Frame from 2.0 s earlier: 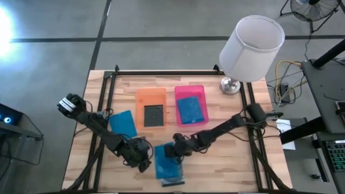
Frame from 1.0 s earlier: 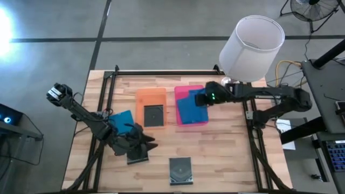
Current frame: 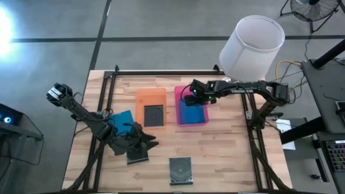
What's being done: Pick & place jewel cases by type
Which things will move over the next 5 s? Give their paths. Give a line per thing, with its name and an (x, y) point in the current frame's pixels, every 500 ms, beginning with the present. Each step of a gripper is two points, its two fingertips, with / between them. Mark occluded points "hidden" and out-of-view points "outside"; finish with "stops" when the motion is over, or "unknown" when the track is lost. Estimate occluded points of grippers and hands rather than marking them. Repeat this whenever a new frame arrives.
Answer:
black jewel case with clear lid: (181, 171) (181, 171) (181, 171) (181, 171) (181, 168) (177, 156) (174, 150) stops
orange plastic bin: (151, 108) (151, 108) (151, 108) (151, 108) (151, 108) (151, 108) (151, 108) (151, 108) (154, 107) (158, 108) (159, 108)
robot's left gripper: (156, 138)/(158, 142) (153, 144)/(155, 149) (151, 156)/(154, 161) (151, 161)/(154, 167) (147, 164)/(150, 170) (147, 166)/(149, 172) (156, 142)/(160, 146) (157, 138)/(162, 142) (158, 139)/(162, 144) (159, 143)/(161, 148) (158, 145)/(160, 150)
robot's right gripper: (191, 104)/(196, 104) (193, 111)/(199, 106) (193, 161)/(198, 155) (189, 184)/(190, 177) (185, 192)/(186, 186) (184, 179)/(185, 173) (192, 172)/(194, 167) (188, 175)/(192, 171) (181, 165)/(186, 166) (180, 156)/(185, 157) (179, 151)/(183, 152)

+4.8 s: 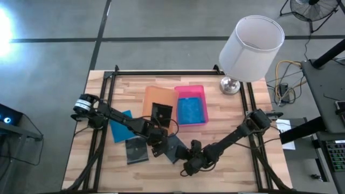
black jewel case with clear lid: (174, 149) (175, 148) (177, 148) (177, 150) (176, 157) (177, 157) (176, 157) (175, 157) (175, 158) stops
robot's left gripper: (157, 146)/(160, 151) (161, 142)/(163, 148) (163, 141)/(166, 147) (163, 151)/(166, 156) (170, 159)/(174, 163) (163, 158)/(167, 163) (165, 158)/(169, 162) (162, 162)/(167, 166) (163, 162)/(167, 167) stops
robot's right gripper: (179, 151)/(184, 152) (179, 152)/(183, 154) (181, 153)/(185, 154) (182, 154)/(186, 155) (184, 156)/(188, 157) (188, 159)/(192, 160) (189, 159)/(193, 160) (183, 160)/(187, 159) (182, 157)/(186, 156) (184, 156)/(189, 155) (180, 158)/(184, 156)

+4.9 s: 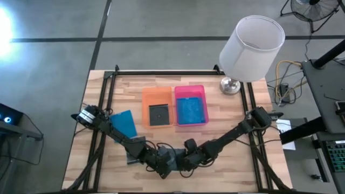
robot's right gripper: (181, 157)/(185, 156) (177, 158)/(181, 156) (171, 157)/(174, 155) (170, 156)/(174, 154) (170, 156)/(174, 154) (169, 157)/(173, 155) (169, 158)/(172, 156) (169, 158)/(172, 156) (172, 150)/(176, 150) (170, 152)/(173, 153) (170, 153)/(173, 155)

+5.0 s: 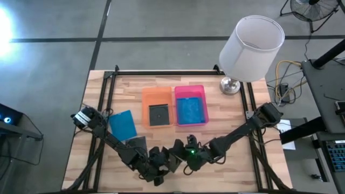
black jewel case with clear lid: (170, 160) (170, 160) (169, 159) (172, 159) (181, 158) (183, 158) (181, 158) (176, 159) (172, 159) stops
robot's left gripper: (169, 162)/(171, 169) (168, 159)/(169, 167) (166, 157)/(168, 164) (165, 156)/(166, 163) (165, 156)/(167, 163) (166, 159)/(167, 165) (169, 161)/(170, 168) (165, 161)/(166, 168) (161, 155)/(162, 162) (158, 155)/(159, 162) (159, 157)/(160, 164)
robot's right gripper: (170, 153)/(173, 155) (168, 155)/(171, 158) (166, 156)/(168, 158) (166, 157)/(169, 158) (185, 140)/(190, 140) (198, 153)/(203, 153) (190, 166)/(195, 166) (185, 164)/(189, 164) (186, 164)/(190, 165) (184, 162)/(188, 162) (180, 162)/(184, 162)

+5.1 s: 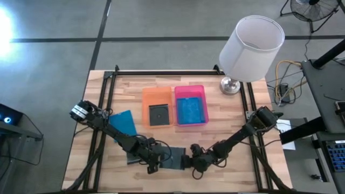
black jewel case with clear lid: (172, 158) (170, 158) (168, 159) (167, 157) (165, 154) (163, 153) (165, 153) (165, 154) (166, 156) (167, 159) (166, 160)
robot's left gripper: (158, 157)/(159, 164) (159, 158)/(160, 164) (159, 158)/(160, 164) (160, 158)/(161, 164) (160, 158)/(161, 165) (157, 144)/(158, 150) (151, 152)/(153, 157) (153, 157)/(155, 163) (155, 159)/(157, 165) stops
robot's right gripper: (180, 162)/(183, 162) (176, 161)/(179, 160) (172, 162)/(175, 160) (168, 156)/(171, 154) (166, 158)/(168, 155) (165, 157)/(167, 154) (174, 151)/(178, 151) (175, 145)/(182, 142) (172, 150)/(178, 147) (171, 155)/(176, 151) (172, 154)/(176, 151)

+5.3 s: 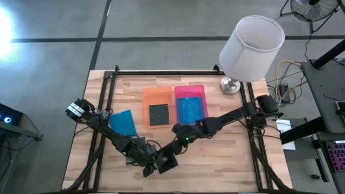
black jewel case with clear lid: (165, 161) (165, 160) (165, 160) (168, 160) (171, 161) (172, 161) (173, 136) (169, 117) (162, 111) (158, 113) (155, 115)
robot's left gripper: (155, 160)/(157, 166) (156, 161)/(158, 166) (161, 159)/(163, 164) (161, 159)/(162, 164) (161, 158)/(163, 164) (160, 156)/(163, 162) (148, 135)/(152, 140) (135, 110)/(137, 115) (130, 105)/(132, 110) stops
robot's right gripper: (168, 152)/(172, 149) (166, 152)/(170, 149) (165, 154)/(168, 151) (166, 155)/(170, 152) (173, 158)/(176, 156) (176, 157)/(176, 157) (180, 142)/(180, 143) (174, 111)/(174, 112) (164, 108)/(164, 109) (157, 112)/(161, 114) (148, 127)/(155, 128)

